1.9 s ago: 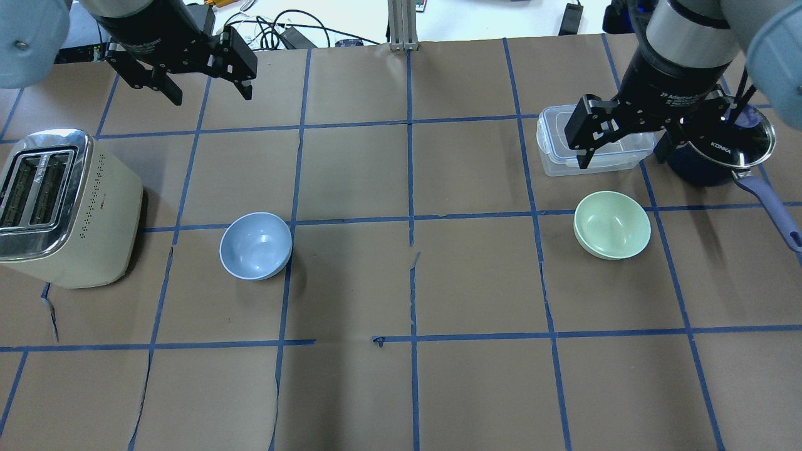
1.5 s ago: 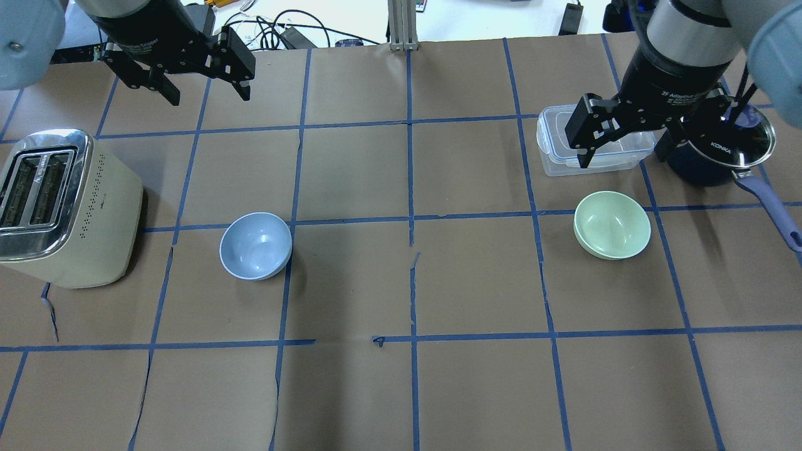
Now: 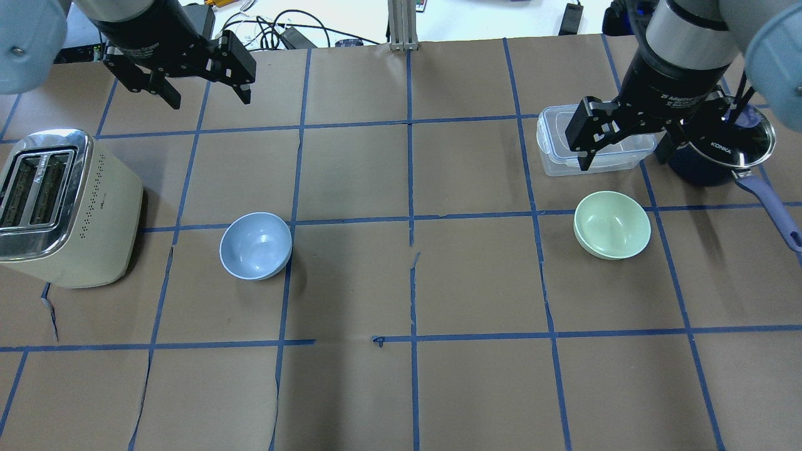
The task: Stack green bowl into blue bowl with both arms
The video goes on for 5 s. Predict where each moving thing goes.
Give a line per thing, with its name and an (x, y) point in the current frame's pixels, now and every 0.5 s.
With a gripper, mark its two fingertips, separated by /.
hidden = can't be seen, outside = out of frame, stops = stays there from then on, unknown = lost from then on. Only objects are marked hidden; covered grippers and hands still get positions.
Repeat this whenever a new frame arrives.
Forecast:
blue bowl: (256, 246) (256, 246) (256, 246) (256, 246) (262, 251) (299, 233) (364, 196) (398, 190) (410, 190) stops
green bowl: (612, 225) (612, 225) (612, 225) (612, 225) (612, 225) (612, 225) (612, 225) (612, 225) (611, 223) (609, 217) (607, 197)
robot's left gripper: (177, 105)/(243, 103) (165, 153)/(226, 151) (172, 221)/(221, 218) (200, 252)/(242, 250) (231, 259)/(241, 258) (261, 242)/(263, 242) (335, 208)/(337, 208) (375, 202)/(377, 202) (385, 204)/(388, 203) (358, 192)/(393, 182) (257, 176)/(310, 177)
robot's right gripper: (584, 165)/(654, 160) (585, 166)/(656, 161) (588, 164)/(658, 160) (612, 147)/(678, 146) (639, 169)/(696, 167) (647, 201)/(697, 203) (630, 211)/(676, 215) (621, 217)/(665, 221) (629, 225)/(644, 226) (634, 224)/(638, 225) (637, 203)/(639, 203)

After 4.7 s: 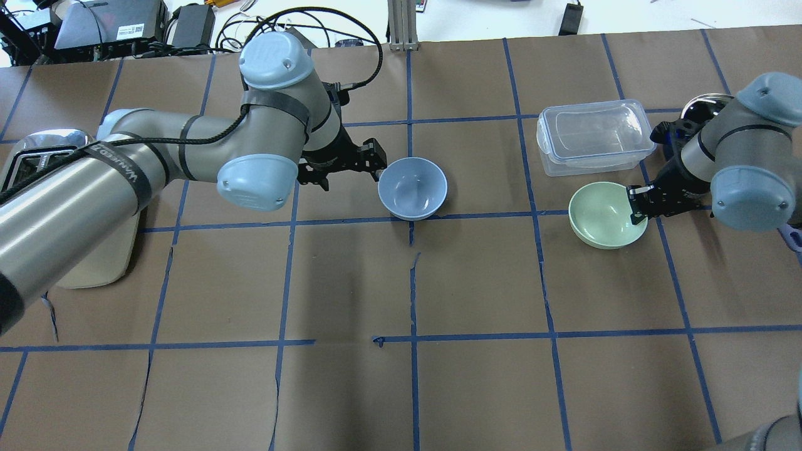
green bowl: (608, 215) (591, 183) (545, 145) (457, 142) (415, 154) (407, 162) (409, 174) (412, 184) stops
robot's left gripper: (327, 186)/(373, 179) (220, 171)/(276, 175) (169, 142)/(232, 145) (173, 131)/(237, 132) (178, 136)/(241, 135) stops
robot's right gripper: (634, 220)/(637, 220) (636, 189)/(638, 189) (576, 154)/(579, 154) (485, 150)/(487, 151) (445, 165)/(447, 166) (440, 172)/(442, 173) (440, 184)/(442, 185) (430, 175)/(452, 179) (449, 142)/(494, 151) (524, 119)/(578, 129) (559, 128)/(625, 136)

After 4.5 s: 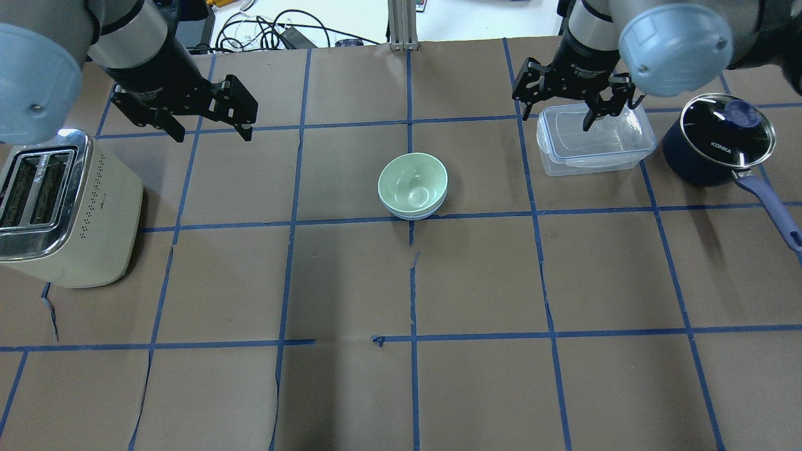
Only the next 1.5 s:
robot's right gripper: (527, 119)/(582, 129) (560, 129)/(626, 136) (566, 140)/(636, 144) (569, 141)/(639, 143)

